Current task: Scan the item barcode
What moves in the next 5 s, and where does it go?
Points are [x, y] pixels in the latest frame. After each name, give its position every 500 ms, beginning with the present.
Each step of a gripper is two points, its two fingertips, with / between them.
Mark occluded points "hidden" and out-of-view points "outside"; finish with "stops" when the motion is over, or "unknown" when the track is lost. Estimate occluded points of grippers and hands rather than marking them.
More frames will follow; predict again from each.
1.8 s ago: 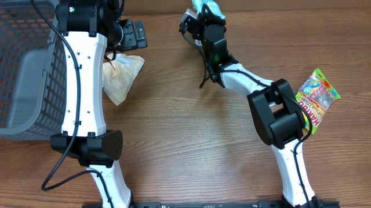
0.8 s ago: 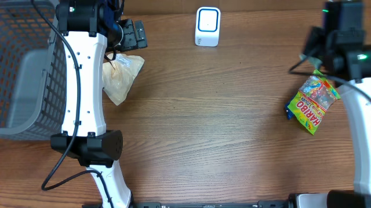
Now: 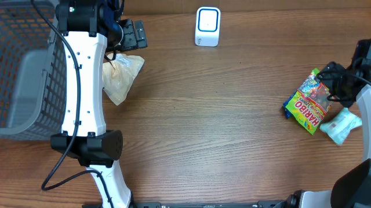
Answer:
beige and brown snack pouch: [120, 77] [120, 77] [120, 77] [120, 77] [121, 77] [122, 79] [143, 84] [171, 83] [192, 83] [192, 83] [189, 85]
robot's left gripper: [107, 50]/[139, 42] [107, 50]/[139, 42] [107, 50]/[139, 42] [107, 44]/[130, 40] [110, 70]/[127, 70] [113, 84]/[116, 83] [137, 88]/[137, 88] [179, 82]/[179, 82] [178, 68]/[178, 68] [183, 66]/[183, 66] [181, 70]/[181, 70]
robot's right gripper: [319, 78]/[338, 94] [262, 46]/[281, 54] [208, 55]/[226, 60] [226, 54]/[244, 63] [229, 58]/[247, 67] [229, 59]/[247, 68] [229, 61]/[247, 69] [229, 68]/[248, 77] [223, 68]/[240, 79] [213, 78]/[221, 84] [206, 81]/[207, 82]

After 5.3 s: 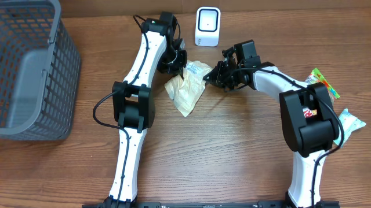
beige and brown snack pouch: [188, 86] [187, 103] [185, 109] [184, 109] [179, 107] [192, 94] [193, 96] [194, 99] [195, 100] [195, 100] [190, 101]
robot's left gripper: [180, 75]/[180, 75] [201, 80]/[201, 80] [181, 83]/[181, 83] [153, 60]/[153, 60] [155, 59]/[155, 59] [152, 60]/[155, 59] [151, 59]/[154, 58] [150, 58]/[154, 57] [150, 59]/[154, 57] stops
robot's right gripper: [204, 79]/[205, 79] [180, 67]/[189, 69] [212, 80]/[229, 90] [205, 98]/[220, 107] [192, 109]/[192, 109] [210, 91]/[210, 91] [238, 86]/[238, 86] [188, 113]/[193, 108] [187, 100]/[211, 90] [217, 80]/[235, 85] [197, 86]/[210, 92]

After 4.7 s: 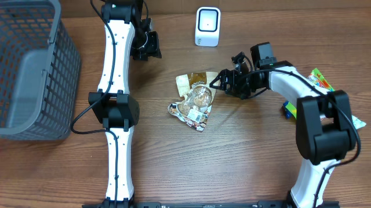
beige and brown snack pouch: [195, 100] [187, 101] [187, 101] [208, 72] [210, 63] [211, 53] [206, 39] [212, 7] [209, 3] [209, 44] [212, 76]
robot's left gripper: [147, 59]/[157, 57] [147, 59]/[157, 57] [146, 60]/[158, 57] [145, 60]/[159, 56] [141, 61]/[163, 55] [139, 61]/[164, 55] [140, 57]/[165, 50] stops
robot's right gripper: [210, 86]/[225, 92] [187, 89]/[197, 94] [193, 94]/[193, 94] [218, 64]/[218, 65] [219, 47]/[219, 48] [222, 44]/[222, 45] [216, 28]/[217, 28] [216, 7]/[218, 6] [214, 3]/[215, 2] [219, 34]/[220, 33] [223, 68]/[224, 69]

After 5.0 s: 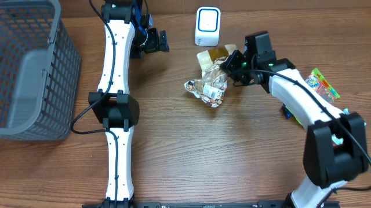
beige and brown snack pouch: [212, 76] [209, 81] [207, 87] [204, 91] [200, 93] [193, 96] [183, 97] [181, 95] hidden hidden [210, 2]
robot's right gripper: [223, 68]/[224, 69] [214, 83]/[232, 91] [221, 51]/[244, 39] [211, 73]/[228, 60] [210, 90]/[221, 82] [203, 86]/[214, 88] [189, 95]/[193, 97] [199, 87]/[200, 88] [221, 31]/[222, 31] [226, 0]/[227, 0] [219, 3]/[220, 2]

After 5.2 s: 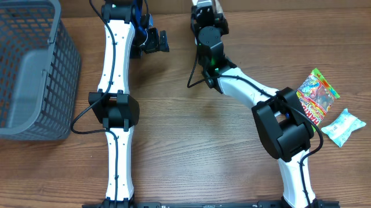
beige and brown snack pouch: [207, 2] [194, 2] [192, 2] [189, 3] [190, 4] [189, 4] [195, 3] [224, 2] [306, 38] [319, 72] [323, 87]
robot's right gripper: [211, 4]/[212, 4] [200, 5]/[201, 5] outside outside [198, 8]/[199, 7] [199, 6]/[200, 6] [200, 10]/[201, 9] [232, 1]/[234, 1] [333, 39]/[334, 40] [338, 84]/[339, 85] [336, 71]/[350, 94]

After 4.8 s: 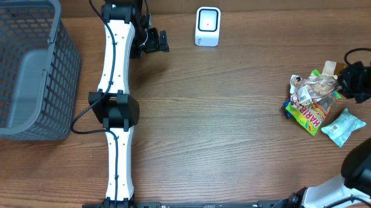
beige and brown snack pouch: [317, 84] [333, 90] [346, 95] stops
robot's left gripper: [140, 57]/[165, 50] [140, 57]/[165, 50] [140, 57]/[165, 50] [140, 57]/[165, 50] [140, 57]/[165, 50] [140, 57]/[165, 50] [140, 57]/[165, 50] [140, 57]/[165, 50] [140, 57]/[165, 50] [141, 44]/[169, 40] [114, 18]/[151, 19]
robot's right gripper: [335, 85]/[337, 89] [336, 68]/[356, 92] [301, 99]/[335, 101] [303, 111]/[340, 112] [300, 99]/[342, 90] [273, 117]/[308, 106] [263, 124]/[294, 113] stops

